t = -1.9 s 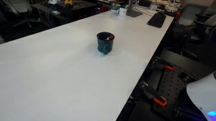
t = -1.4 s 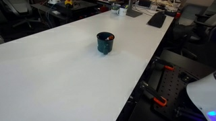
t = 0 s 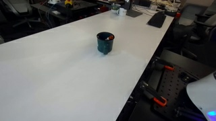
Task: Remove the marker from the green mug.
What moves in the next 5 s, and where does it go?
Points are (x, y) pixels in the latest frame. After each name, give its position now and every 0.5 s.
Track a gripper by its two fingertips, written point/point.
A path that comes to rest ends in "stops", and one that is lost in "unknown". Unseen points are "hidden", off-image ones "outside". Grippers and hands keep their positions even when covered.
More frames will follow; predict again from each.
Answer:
gripper: (135, 4)/(127, 9) (124, 17)/(116, 23) (114, 22)/(105, 27) (107, 24)/(98, 29) (107, 30)/(99, 34) (109, 32)/(102, 36) (113, 35)/(106, 39) (115, 37)/(108, 41) (115, 37)/(108, 41) (112, 36)/(104, 41) (111, 37)/(105, 42)

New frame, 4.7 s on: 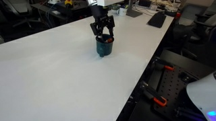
green mug: (105, 45) (107, 46) (109, 47) (111, 47) (108, 44) (101, 40) stops
white marker with orange cap: (105, 43) (107, 43) (110, 44) (112, 44) (108, 41) (101, 31) (95, 15) (99, 4) (112, 9) (120, 24) (124, 35)
gripper: (111, 36)/(103, 41) (111, 39)/(106, 42) (113, 40)/(109, 43) (118, 43)/(116, 44) (116, 40)/(114, 42) (106, 29)/(104, 30) (100, 14)/(98, 15) outside/(102, 1) (118, 7)/(116, 8) (124, 25)/(122, 26) (129, 35)/(127, 36)

